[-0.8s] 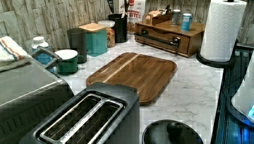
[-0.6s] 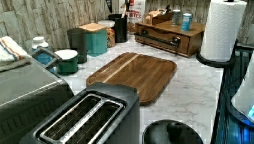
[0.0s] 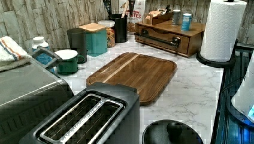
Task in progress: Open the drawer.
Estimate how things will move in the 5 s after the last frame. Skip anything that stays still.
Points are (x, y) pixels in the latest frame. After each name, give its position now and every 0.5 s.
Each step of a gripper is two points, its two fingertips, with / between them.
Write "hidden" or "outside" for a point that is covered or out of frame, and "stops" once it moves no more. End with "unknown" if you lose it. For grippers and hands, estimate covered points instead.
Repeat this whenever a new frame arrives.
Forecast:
black robot gripper: (110, 16)/(131, 16) (119, 18)/(138, 18) (133, 23)/(149, 23) (142, 28)/(154, 25) (142, 30)/(154, 25) (142, 32)/(153, 26) (142, 34)/(153, 28) (143, 39)/(154, 32) (145, 43)/(156, 36) (142, 46)/(154, 38) (147, 52)/(158, 43)

